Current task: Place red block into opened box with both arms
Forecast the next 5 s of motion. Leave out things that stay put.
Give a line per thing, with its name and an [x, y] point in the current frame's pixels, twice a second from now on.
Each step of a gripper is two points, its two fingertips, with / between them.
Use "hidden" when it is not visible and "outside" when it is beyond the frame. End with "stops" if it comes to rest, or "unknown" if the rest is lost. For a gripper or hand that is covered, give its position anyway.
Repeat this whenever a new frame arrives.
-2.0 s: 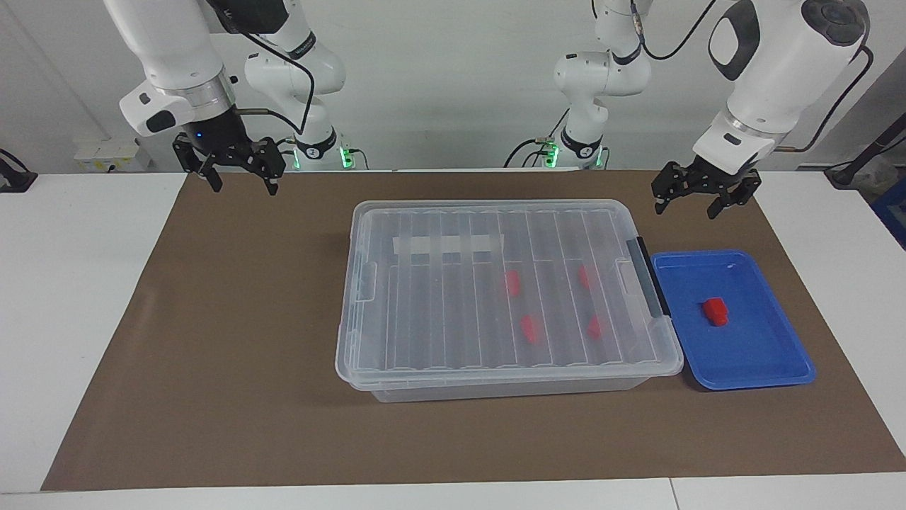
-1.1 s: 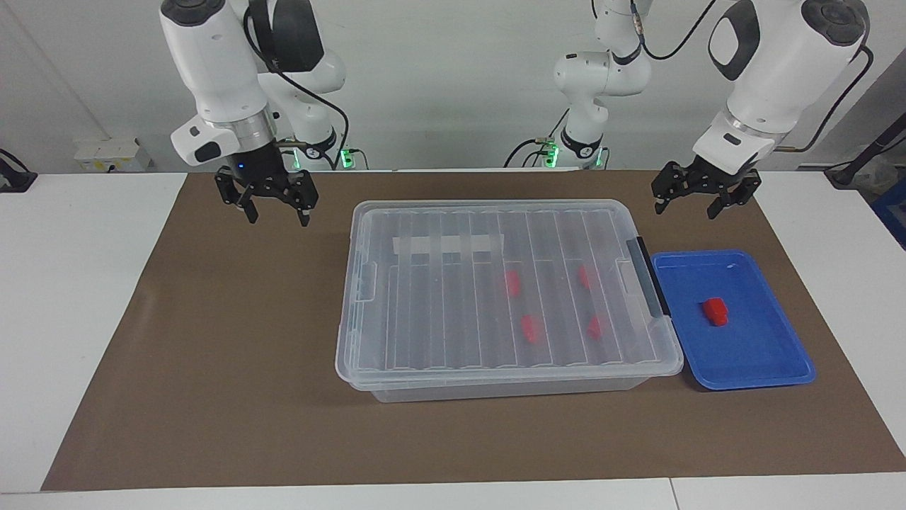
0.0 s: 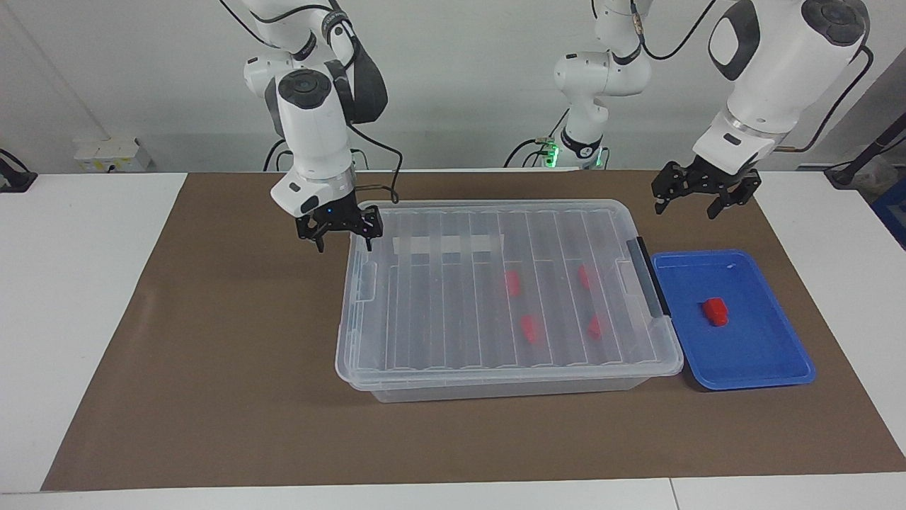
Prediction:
clear plastic lid: [500, 288] [480, 288] [457, 289] [433, 289] [397, 290] [375, 290] stops
robot's left gripper: [662, 209]/[711, 213] [662, 209]/[711, 213] [662, 209]/[711, 213] [662, 209]/[711, 213] [662, 209]/[711, 213] [662, 209]/[711, 213] [664, 207]/[713, 210] [750, 227]/[801, 225] [714, 294]/[757, 292] [694, 304]/[732, 303] [704, 305]/[719, 305]
robot's right gripper: [321, 250]/[365, 249] [305, 256]/[349, 249] [275, 266]/[320, 256] [249, 269]/[296, 258] [218, 264]/[265, 255] [195, 264]/[243, 253] [190, 262]/[240, 251] [197, 239]/[249, 233] [203, 235]/[254, 232] [207, 234]/[256, 234] [203, 194]/[253, 197]

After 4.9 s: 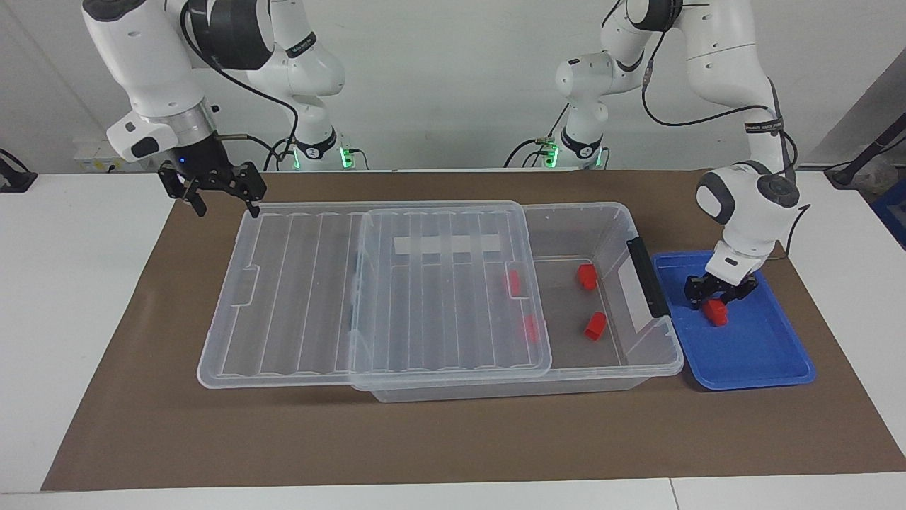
clear plastic lid: [375, 290] [375, 290] [375, 290] [375, 290] [375, 290] [375, 290] [375, 290] [375, 290] [375, 290] [375, 290] [402, 290]
red block: [715, 310] [732, 289] [653, 255] [592, 265] [569, 286] [565, 304] stops
robot's left gripper: [702, 306]/[720, 305] [726, 269]/[741, 268] [630, 241]/[643, 235] [562, 266]/[575, 261] [556, 280]/[568, 276] [553, 300]/[566, 296] [553, 302]/[569, 297] [559, 287]/[593, 274] [616, 236]/[659, 223] [694, 204]/[742, 199] [690, 205]/[737, 200]
robot's right gripper: [203, 203]/[253, 205] [200, 177]/[251, 180] [197, 190]/[250, 193] [202, 189]/[254, 194] [204, 191]/[256, 196] [207, 197]/[257, 201] [222, 210]/[246, 212] [210, 235]/[210, 235] [184, 258]/[184, 258] [201, 284]/[202, 284] [246, 292]/[247, 292]

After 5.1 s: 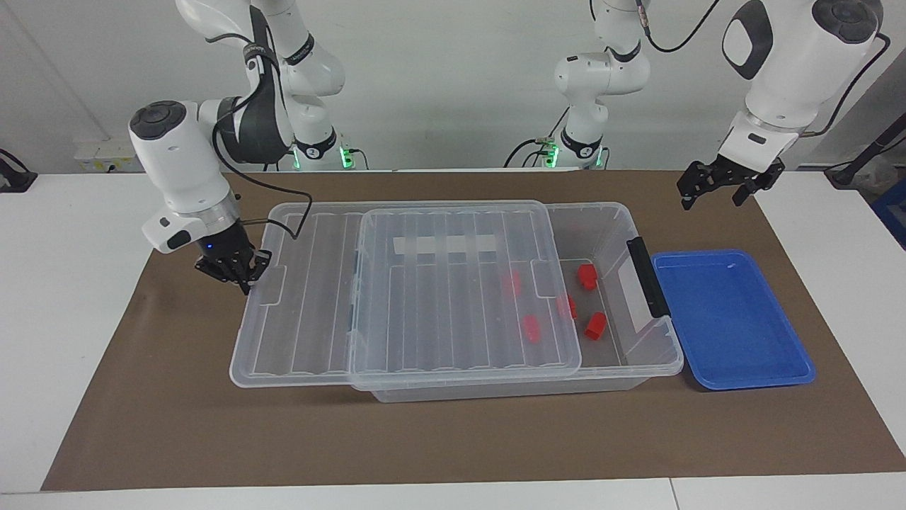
clear plastic lid: [405, 290] [452, 289] [479, 288] [490, 288] [494, 288] stops
robot's left gripper: [690, 205]/[737, 200] [692, 210]/[740, 205] [692, 212]/[741, 208] [697, 204]/[746, 200] [703, 202]/[754, 198] [693, 224]/[742, 220] [690, 235]/[736, 231] [693, 229]/[740, 224] [701, 214]/[750, 210] stops
robot's right gripper: [251, 292]/[252, 292] [296, 286]/[297, 286] [324, 279]/[325, 279] [333, 276]/[334, 276] [337, 275]/[337, 275] [341, 274]/[341, 274] [340, 273]/[341, 273] [307, 254]/[311, 254] [248, 217]/[290, 218] [226, 197]/[278, 202] [233, 187]/[283, 191]

